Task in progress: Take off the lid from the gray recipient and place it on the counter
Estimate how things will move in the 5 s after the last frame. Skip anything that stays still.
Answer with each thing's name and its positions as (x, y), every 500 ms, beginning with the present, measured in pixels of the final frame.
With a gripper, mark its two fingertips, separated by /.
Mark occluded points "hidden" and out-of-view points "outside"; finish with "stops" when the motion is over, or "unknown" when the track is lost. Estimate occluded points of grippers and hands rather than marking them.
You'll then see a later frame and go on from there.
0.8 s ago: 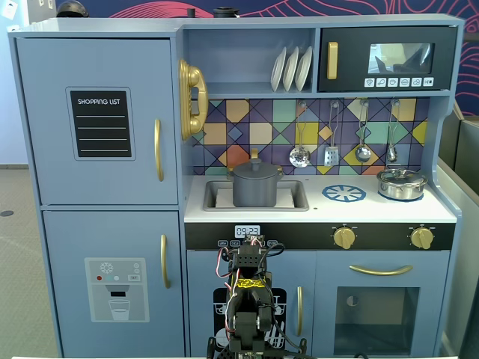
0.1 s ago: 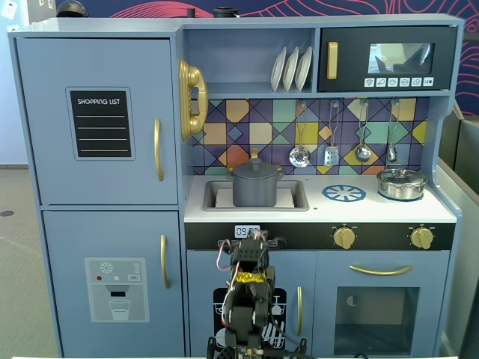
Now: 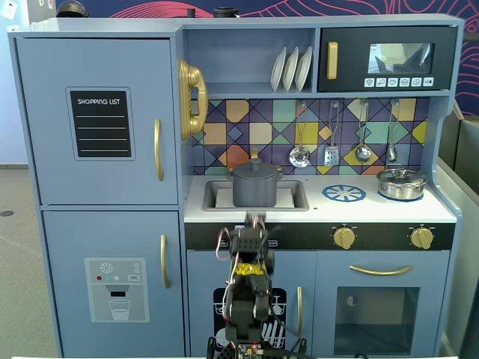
gray pot lid: (255, 169) (255, 169) (255, 169) (255, 169) (255, 169) (255, 169) (271, 162) (300, 165) (333, 184) (338, 194) (338, 197)
black robot gripper: (249, 233)/(263, 233) (249, 174)/(271, 174) (249, 169)/(272, 169) (250, 165)/(270, 165) (250, 164)/(261, 164) (251, 163)/(259, 163) (267, 156)/(275, 156) (296, 159)/(304, 160) (328, 177)/(336, 179) (334, 187)/(343, 189) (335, 190)/(347, 191)

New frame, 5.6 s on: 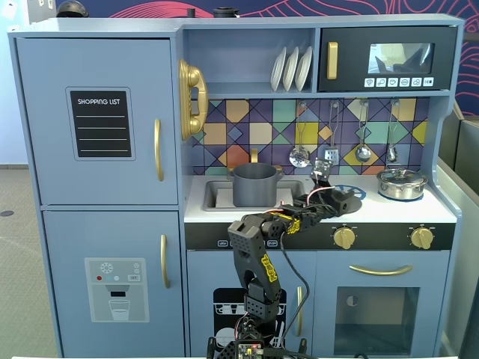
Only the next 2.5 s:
black robot gripper: (336, 194)/(352, 194) (299, 213)/(313, 213) (262, 232)/(273, 232) (247, 244)/(256, 244) (247, 253)/(254, 253) (246, 260)/(253, 260)

